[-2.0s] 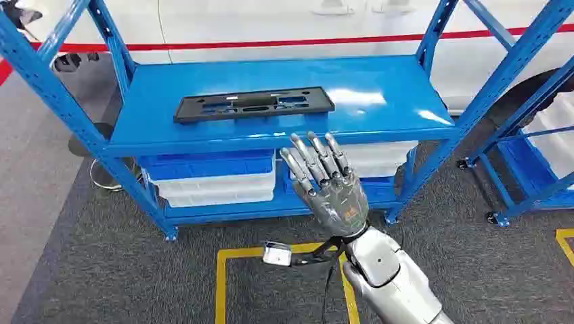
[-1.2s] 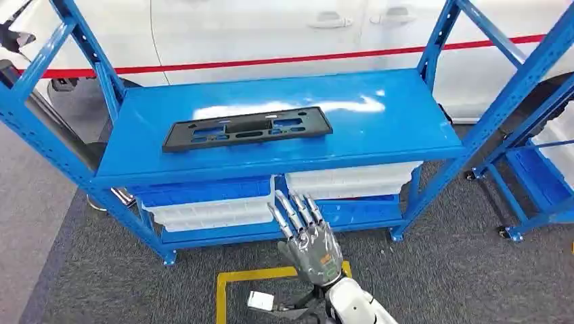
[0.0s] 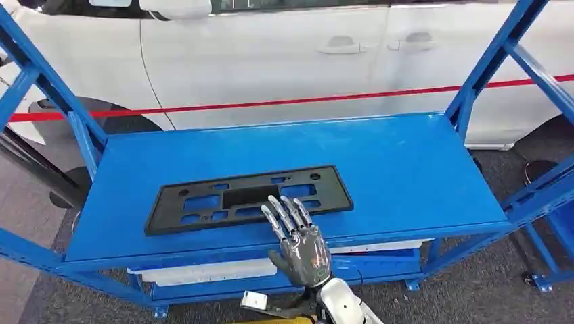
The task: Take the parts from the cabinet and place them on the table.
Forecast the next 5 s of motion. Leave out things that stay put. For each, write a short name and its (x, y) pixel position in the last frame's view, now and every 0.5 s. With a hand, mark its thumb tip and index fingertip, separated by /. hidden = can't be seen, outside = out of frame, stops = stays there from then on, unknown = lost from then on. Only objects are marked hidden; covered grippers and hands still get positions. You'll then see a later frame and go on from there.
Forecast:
black license plate holder: (248, 199) (236, 215) (230, 216) (219, 214) (214, 216) (212, 218) (208, 220) (202, 220) (201, 220) (209, 218) (208, 207)
right five-fingered robot hand: (271, 253)/(264, 208) (265, 273)/(257, 224) (257, 276)/(244, 225) (244, 248)/(239, 193) (241, 240)/(235, 184) (243, 244)/(231, 190) (242, 243)/(226, 190) (237, 240)/(221, 187) (241, 226)/(228, 177) (246, 215)/(237, 171) (262, 202)/(257, 176)

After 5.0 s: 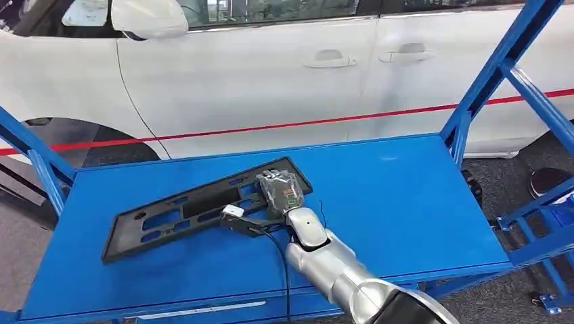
black license plate holder: (208, 207) (222, 166) (330, 56) (373, 31) (410, 63) (415, 81) (411, 94) (413, 106) (417, 119) (416, 135) (420, 145)
right five-fingered robot hand: (262, 202)/(257, 176) (277, 177)/(283, 157) (310, 115)/(309, 105) (351, 87)/(363, 82) (352, 126)/(367, 120) (344, 147)/(361, 141) (333, 163)/(352, 158) (332, 169)/(352, 164) (335, 172)/(354, 167) (335, 176)/(355, 171) (337, 179)/(357, 175)

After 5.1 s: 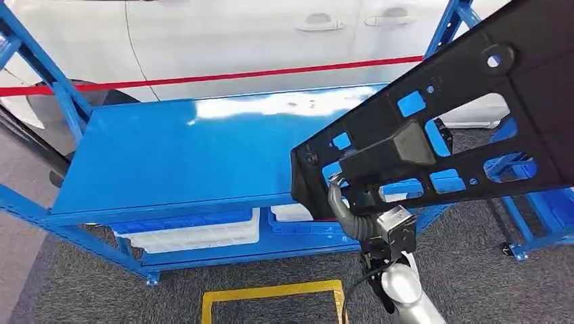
black license plate holder: (422, 147) (422, 161) (434, 189) (446, 218) (455, 234) (461, 237) (463, 235) (461, 236) (460, 237) (463, 238) (471, 241)
right five-fingered robot hand: (337, 180)/(357, 176) (341, 191)/(359, 185) (351, 207)/(370, 202) (360, 223)/(381, 219) (366, 228)/(387, 225) (374, 227)/(393, 224) (376, 224)/(394, 221) (374, 226)/(394, 223) (373, 228)/(393, 225) (376, 229)/(397, 226) (386, 228)/(406, 226)

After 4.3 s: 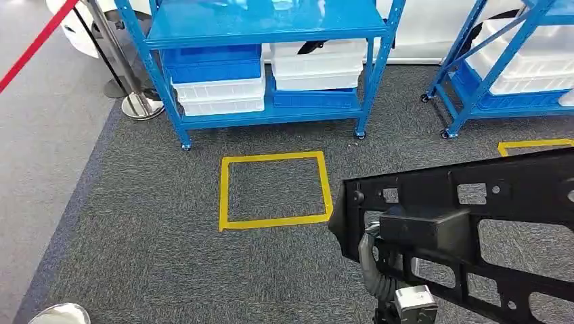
black license plate holder: (459, 237) (467, 240) (476, 242) (487, 244) (498, 245) (505, 244) stops
right five-fingered robot hand: (372, 229)/(393, 226) (382, 228)/(402, 226) (392, 227)/(412, 226) (404, 225)/(424, 225) (415, 221)/(434, 223) (419, 218)/(439, 221) stops

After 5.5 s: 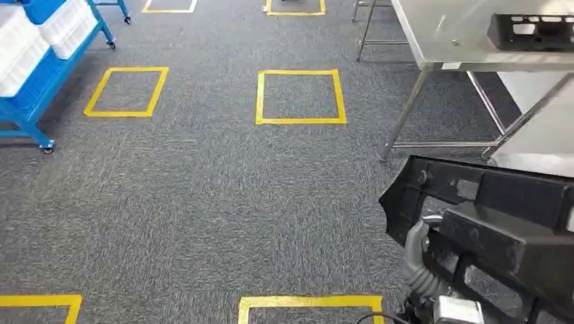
black license plate holder: (518, 251) (518, 251) (527, 263) (531, 269) (535, 270) (535, 270) (533, 270) (532, 269) (530, 265) (523, 260) (510, 255)
right five-fingered robot hand: (430, 219)/(449, 224) (430, 218)/(449, 224) (442, 230)/(460, 236) (446, 235)/(464, 240) (450, 235)/(468, 240) (450, 234)/(468, 239) (448, 233)/(466, 239) (446, 232)/(464, 237) (442, 228)/(461, 234) (437, 226)/(456, 231) (429, 226)/(448, 230)

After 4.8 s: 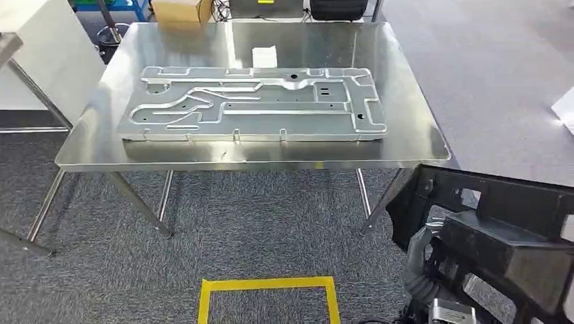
black license plate holder: (514, 257) (503, 252) (494, 248) (487, 251) (481, 253) (447, 224) (383, 179) (357, 178) (344, 152) (340, 145) (314, 150)
right five-fingered robot hand: (432, 226)/(451, 231) (424, 225)/(443, 228) (417, 226)/(436, 227) (413, 230)/(433, 230) (409, 235)/(429, 234) (414, 235)/(433, 222) (418, 223)/(424, 195) (390, 201)/(390, 173) (376, 169)/(374, 140) (374, 161)/(371, 134) (350, 165)/(346, 137)

